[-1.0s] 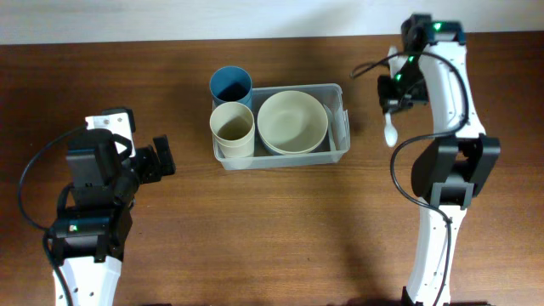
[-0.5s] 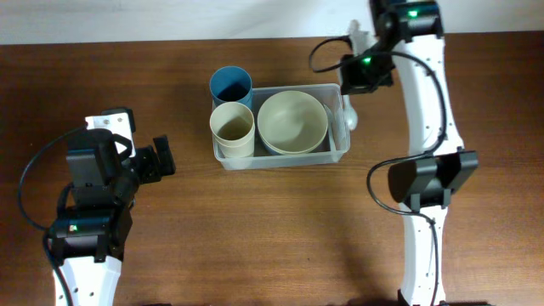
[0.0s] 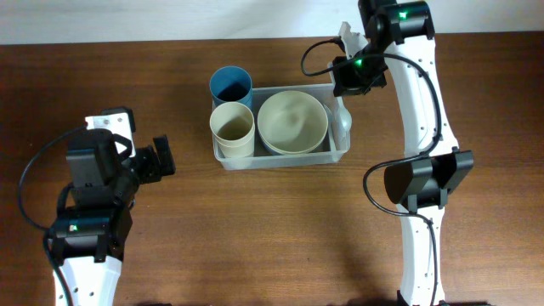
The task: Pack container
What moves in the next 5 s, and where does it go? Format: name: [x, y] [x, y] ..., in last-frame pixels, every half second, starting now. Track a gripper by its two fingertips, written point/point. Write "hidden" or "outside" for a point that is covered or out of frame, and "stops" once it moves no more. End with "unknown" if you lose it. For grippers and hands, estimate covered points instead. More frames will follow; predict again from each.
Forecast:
white plastic spoon: [339, 99] [339, 101] [340, 103] [340, 102] [333, 121] [331, 128] stops
robot's right gripper: [336, 93]/[337, 93] [335, 98]/[338, 98] [334, 99]/[337, 99] [333, 96]/[336, 96] [331, 100]/[343, 100] [336, 91]/[372, 94] [366, 85]/[408, 85] [393, 173]/[444, 166] [409, 225]/[463, 216] [422, 237]/[481, 228] [399, 205]/[454, 191]

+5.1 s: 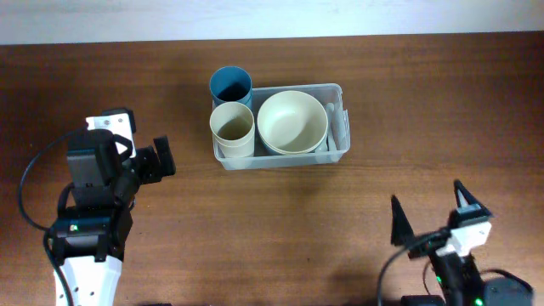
robot's left gripper: [116, 148]/[164, 140] [116, 148]/[164, 140] [116, 148]/[164, 140] [116, 148]/[164, 140] [116, 148]/[164, 140] [117, 161]/[165, 153] [117, 179]/[168, 176] [127, 184]/[176, 184] [138, 188]/[184, 189] [143, 193]/[188, 193] [143, 193]/[188, 193]
robot's right gripper: [394, 193]/[448, 179] [379, 184]/[427, 173] [366, 192]/[411, 178] [364, 196]/[408, 181] stops

